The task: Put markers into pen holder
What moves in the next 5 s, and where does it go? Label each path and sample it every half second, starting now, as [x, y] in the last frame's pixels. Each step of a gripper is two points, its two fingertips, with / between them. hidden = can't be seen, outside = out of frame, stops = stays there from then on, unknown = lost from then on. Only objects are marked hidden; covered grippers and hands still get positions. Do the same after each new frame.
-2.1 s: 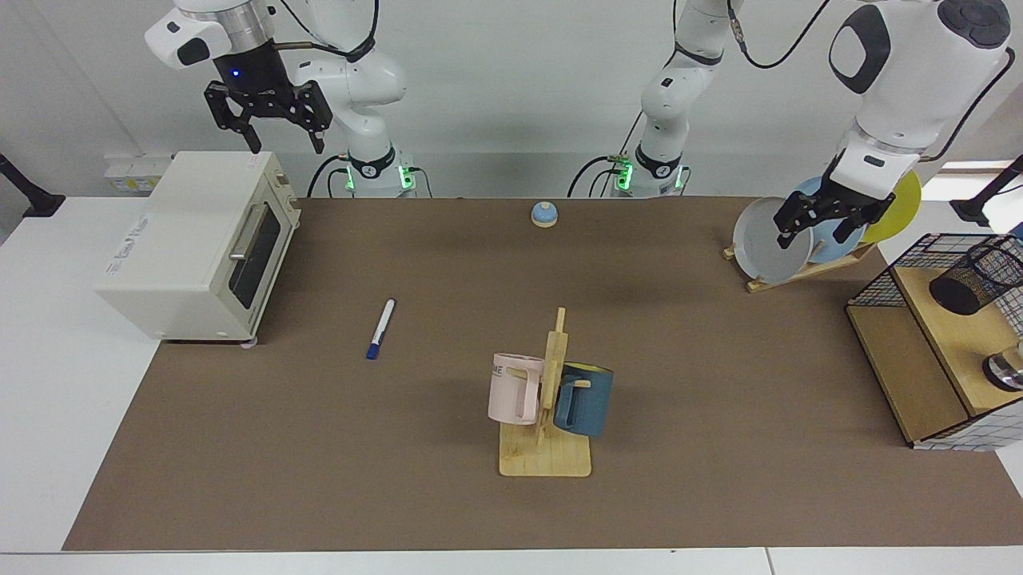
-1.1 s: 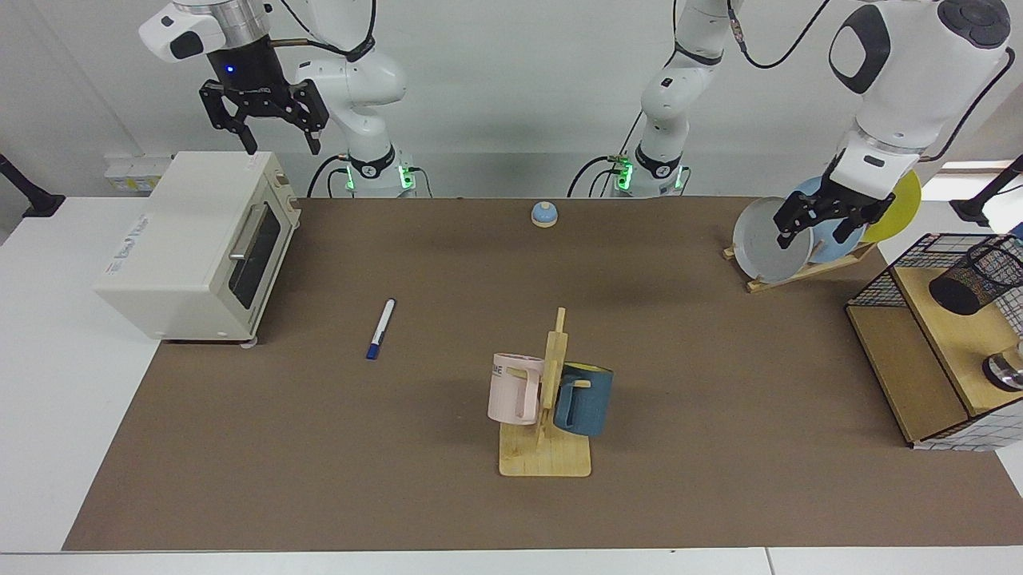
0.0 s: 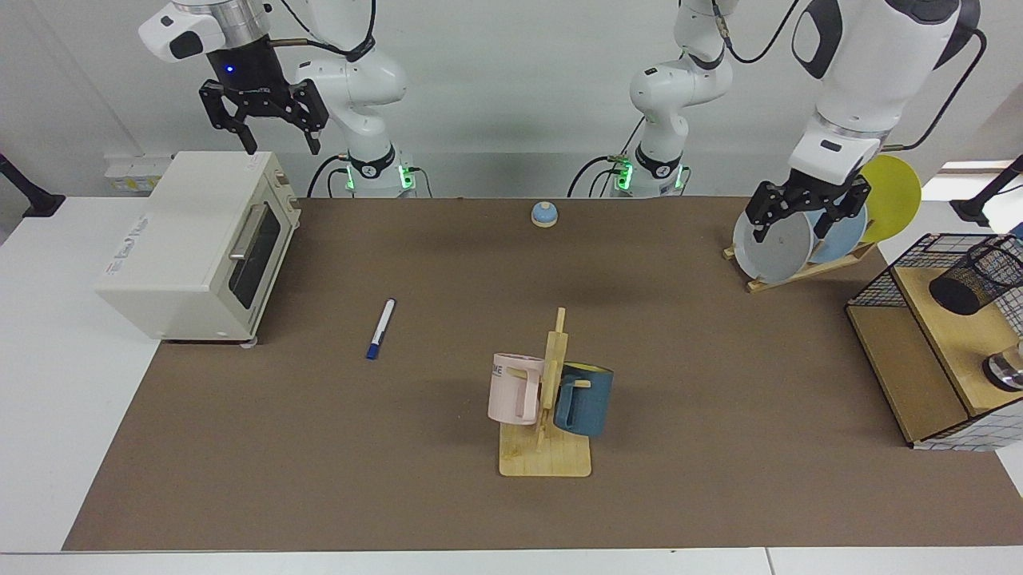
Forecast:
robot's left gripper: [760, 239]/[816, 235] [765, 228]/[822, 223] [750, 216]/[805, 212] [749, 211]/[803, 208] [735, 209]/[788, 209] [719, 224]/[769, 224] [713, 233]/[762, 234] stops
robot's right gripper: [257, 154]/[316, 154] [257, 154]/[316, 154] [257, 154]/[316, 154] [257, 154]/[316, 154] [257, 154]/[316, 154] [262, 153]/[321, 152] [295, 200]/[351, 198] [324, 293]/[373, 291] [345, 329]/[391, 331] [355, 342]/[396, 345] [368, 346]/[384, 347]

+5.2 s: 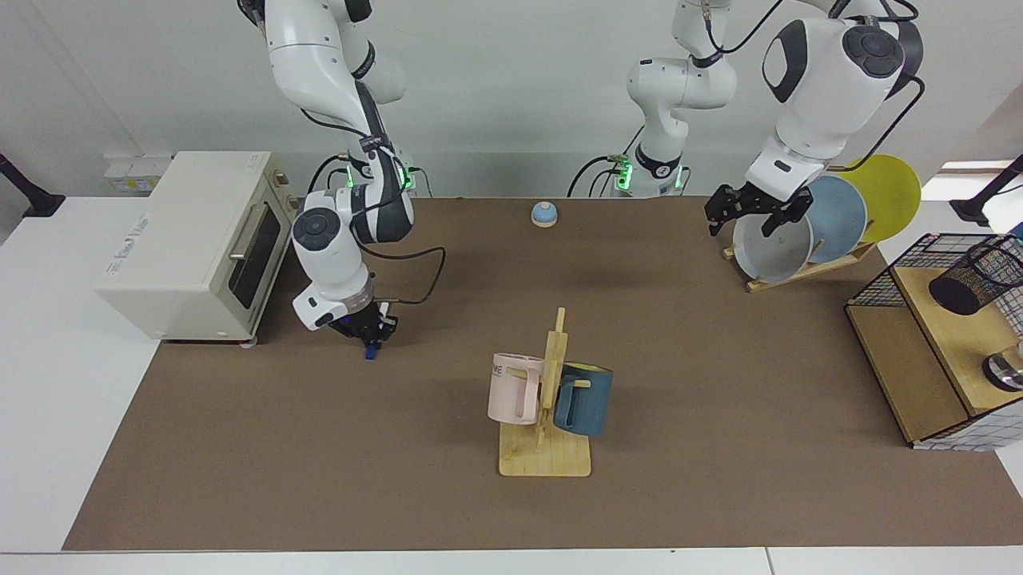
white marker with blue cap: [379, 329] [390, 321] [427, 280] [463, 230] [487, 214] [496, 209] [501, 206] [514, 199] [541, 188] [552, 180] [553, 179]
robot's left gripper: [714, 232]/[763, 233] [713, 233]/[762, 233] [701, 232]/[747, 227] [696, 223]/[735, 206] [661, 213]/[694, 191] [635, 202]/[676, 198] [629, 196]/[676, 204] [605, 174]/[651, 202] [566, 150]/[597, 187] [561, 142]/[588, 179] [565, 155]/[576, 170]
robot's right gripper: [371, 346]/[379, 347] [383, 339]/[390, 340] [418, 296]/[426, 298] [449, 245]/[457, 249] [472, 229]/[479, 234] [480, 225]/[487, 229] [485, 223]/[492, 227] [497, 216]/[503, 220] [523, 206]/[528, 210] [535, 197]/[540, 202] [537, 196]/[542, 200]

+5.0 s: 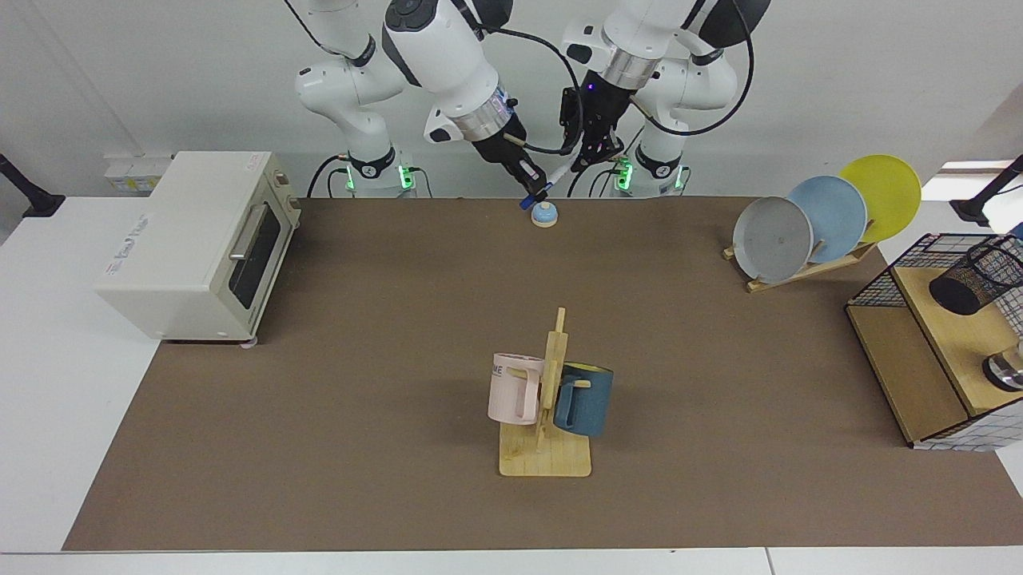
white marker with blue cap: [553, 179] [551, 178] [562, 174] [601, 192] [688, 211] [794, 211] [903, 206] [998, 219] hidden [1021, 256] [1001, 272]
robot's left gripper: [564, 153]/[576, 171] [570, 160]/[575, 168] [572, 160]/[577, 168] [612, 172]/[619, 179] [701, 191]/[709, 197] [821, 184]/[829, 190] [940, 174]/[948, 181] outside outside outside outside
robot's right gripper: [537, 196]/[542, 200] [537, 194]/[542, 199] [521, 184]/[547, 206] [465, 205]/[503, 222] [383, 221]/[435, 223] [328, 223]/[383, 222] [317, 223]/[372, 223] stops

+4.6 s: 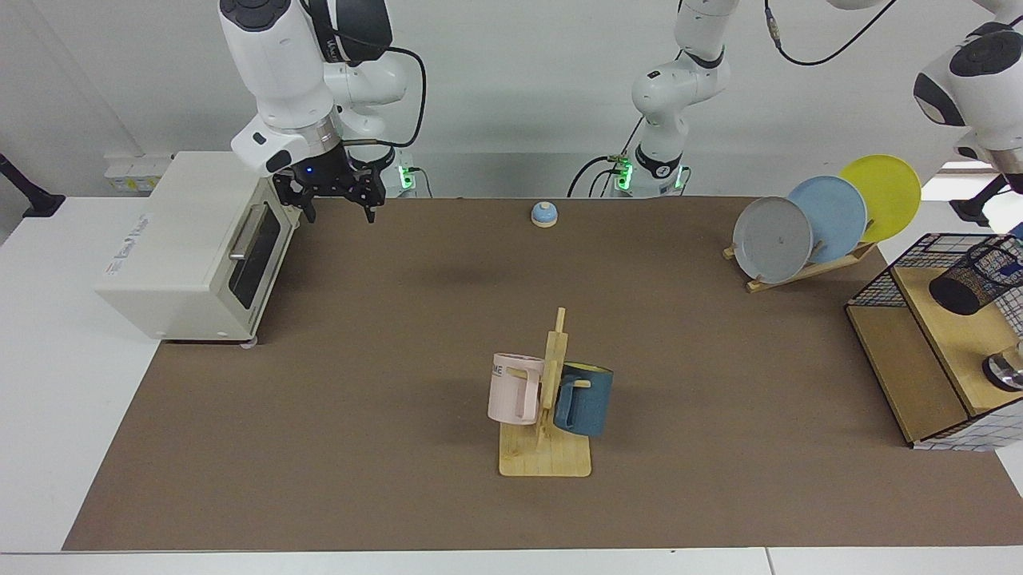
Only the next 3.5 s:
white marker with blue cap: [1021, 256] [998, 274] stops
robot's left gripper: outside outside outside [951, 203]/[1003, 235] [816, 228]/[878, 241] [732, 239]/[786, 239] [720, 223]/[774, 221] [724, 220]/[777, 217]

